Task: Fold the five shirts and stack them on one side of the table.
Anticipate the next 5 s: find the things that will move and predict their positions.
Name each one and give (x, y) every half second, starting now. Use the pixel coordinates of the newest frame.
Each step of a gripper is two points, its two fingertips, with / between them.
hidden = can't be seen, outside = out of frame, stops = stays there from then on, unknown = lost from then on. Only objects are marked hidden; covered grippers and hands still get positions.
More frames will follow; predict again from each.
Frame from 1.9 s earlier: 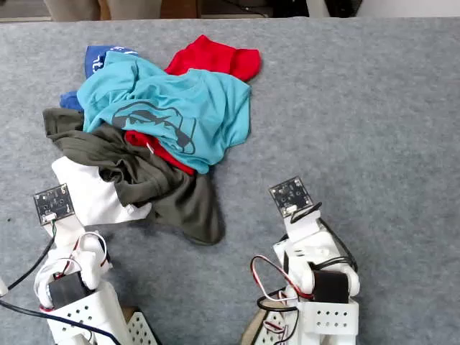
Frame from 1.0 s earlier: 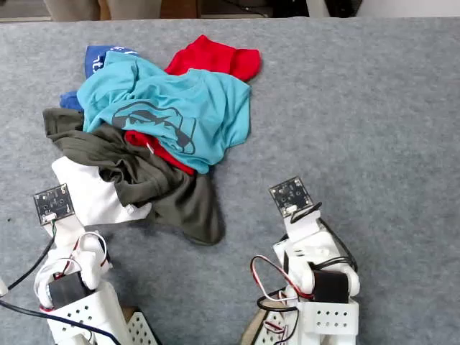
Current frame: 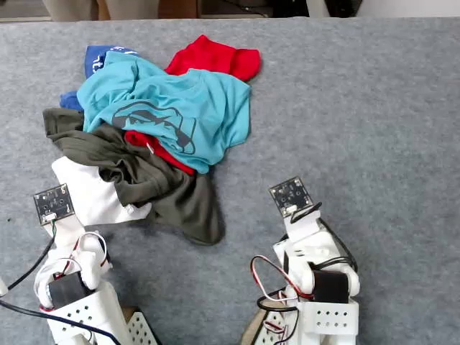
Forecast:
right gripper: (287, 236)/(294, 234) (287, 233)/(294, 231) (287, 217)/(293, 215) (293, 181)/(300, 179) (298, 160)/(304, 160) (298, 160)/(304, 160) (282, 180)/(288, 178) (275, 198)/(281, 195) (275, 184)/(282, 181) (278, 166)/(285, 163) (260, 152)/(274, 148)

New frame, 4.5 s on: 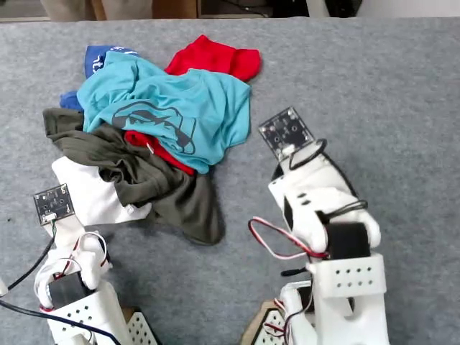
teal printed shirt: (171, 108) (171, 108) (171, 108) (171, 108) (171, 108) (170, 106) (201, 88) (276, 118) (321, 138) stops
left gripper: (88, 246)/(93, 244) (88, 246)/(93, 244) (88, 246)/(93, 244) (88, 246)/(93, 244) (88, 246)/(93, 244) (88, 246)/(93, 244) (88, 246)/(93, 244) (69, 190)/(77, 189) (57, 144)/(86, 143) (79, 119)/(136, 115) (107, 125)/(159, 120)
right gripper: (278, 166)/(285, 163) (260, 152)/(274, 148) (241, 138)/(262, 134) (205, 133)/(224, 128) (157, 133)/(169, 128) (177, 115)/(184, 112) (237, 61)/(245, 59) (287, 93)/(294, 92) (309, 115)/(316, 116) (294, 127)/(301, 127) (286, 135)/(293, 135)

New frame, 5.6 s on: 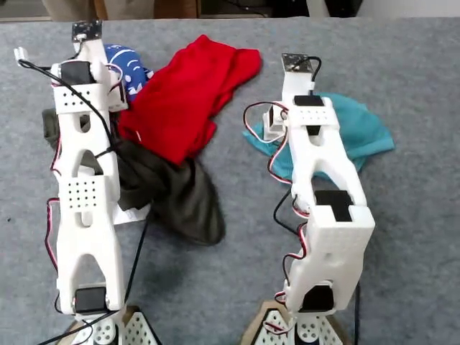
teal printed shirt: (321, 136) (321, 136) (321, 136) (321, 136) (321, 136) (321, 136) (318, 135) (311, 143) (310, 145) (302, 148) (253, 153)
red shirt: (185, 96) (186, 98) (188, 101) (164, 86) (54, 89) (19, 100) (13, 110) (13, 111) (13, 105) (13, 94) (13, 92)
blue shirt with white print: (110, 81) (110, 81) (111, 80) (97, 69) (34, 75) hidden hidden hidden hidden hidden hidden
dark olive shirt: (140, 171) (140, 171) (140, 171) (137, 162) (87, 155) (53, 161) (51, 161) (52, 161) (37, 165) (11, 175) (9, 178)
white shirt: (108, 183) (108, 185) (108, 185) (112, 177) (84, 168) (65, 167) (62, 167) (63, 167) (54, 166) (41, 169) (41, 175)
left gripper: (105, 115)/(121, 114) (95, 112)/(144, 101) (97, 125)/(149, 132) (89, 117)/(103, 119) (4, 146)/(14, 146) outside outside (6, 124)/(52, 119) (23, 157)/(57, 152) (3, 170)/(13, 168) (0, 166)/(24, 160)
right gripper: (284, 139)/(291, 139) (284, 139)/(291, 139) (284, 139)/(291, 139) (284, 139)/(291, 139) (284, 139)/(291, 139) (283, 139)/(290, 139) (278, 135)/(285, 134) (278, 134)/(286, 133) (279, 134)/(286, 133) (268, 138)/(275, 136) (228, 133)/(235, 131)

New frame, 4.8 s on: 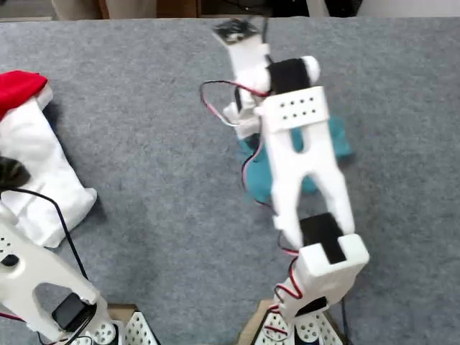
teal printed shirt: (291, 153) (195, 153) (195, 157) (229, 158) (250, 156) (260, 155) (260, 155) (264, 155) (270, 155) (291, 158) (315, 162)
dark olive shirt: (6, 181) (13, 174) (16, 171) stops
left gripper: (0, 178)/(7, 174) (0, 148)/(49, 140) (27, 143)/(94, 134) (75, 159)/(140, 156) (72, 169)/(136, 166) (52, 178)/(116, 170) (45, 204)/(105, 193) (42, 220)/(99, 209) (42, 224)/(97, 213) (90, 206)/(142, 197) (151, 184)/(198, 177)
right gripper: (252, 144)/(259, 142) (191, 118)/(199, 114) (225, 118)/(233, 115) (285, 133)/(292, 130) (321, 140)/(328, 137) (300, 135)/(314, 128) (214, 142)/(233, 131) (182, 149)/(198, 140) (198, 148)/(206, 142) (243, 144)/(249, 140) (295, 139)/(302, 137)

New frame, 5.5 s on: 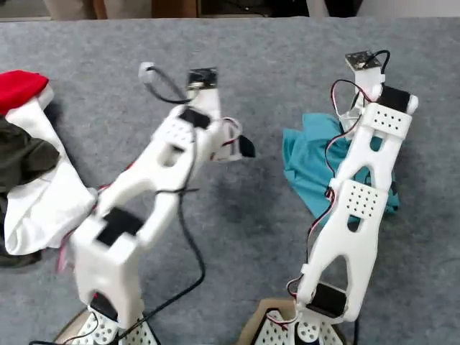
teal printed shirt: (340, 167) (344, 166) (344, 166) (344, 166) (344, 166) (340, 164) (320, 151) (300, 139) (262, 134) (238, 151) (233, 178)
left gripper: (212, 162)/(254, 156) (259, 162)/(296, 160) (283, 172)/(315, 170) (285, 173)/(308, 171) (287, 174)/(301, 172) (279, 168)/(286, 166) (229, 133)/(235, 130) (178, 98)/(185, 95) (118, 114)/(124, 110) (86, 173)/(93, 170) (88, 228)/(94, 224)
right gripper: (346, 135)/(354, 134) (359, 135)/(367, 134) (362, 136)/(369, 134) (362, 136)/(369, 134) (362, 136)/(369, 134) (364, 135)/(371, 133) (370, 129)/(377, 128) (377, 124)/(384, 123) (369, 123)/(376, 123) (360, 144)/(367, 146) (371, 178)/(377, 181)

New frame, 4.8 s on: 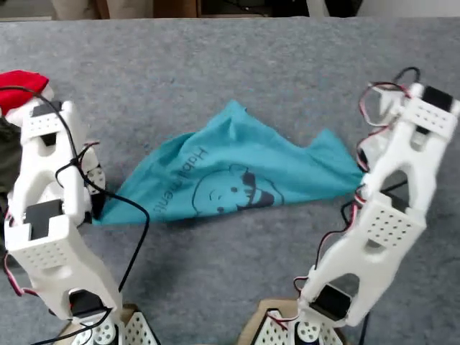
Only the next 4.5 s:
teal printed shirt: (230, 172) (237, 187) (237, 190) (237, 194) (237, 196) (237, 196) (237, 196) (237, 194) (235, 192) (234, 190)
left gripper: (91, 222)/(97, 219) (83, 236)/(91, 232) (140, 200)/(157, 196) (197, 165)/(223, 159) (234, 145)/(256, 141) (234, 142)/(243, 140) (234, 140)/(250, 138) (229, 146)/(254, 143) (204, 135)/(219, 132) (184, 127)/(190, 123)
right gripper: (362, 172)/(368, 175) (385, 185)/(391, 189) (381, 186)/(388, 190) (378, 187)/(385, 190) stops

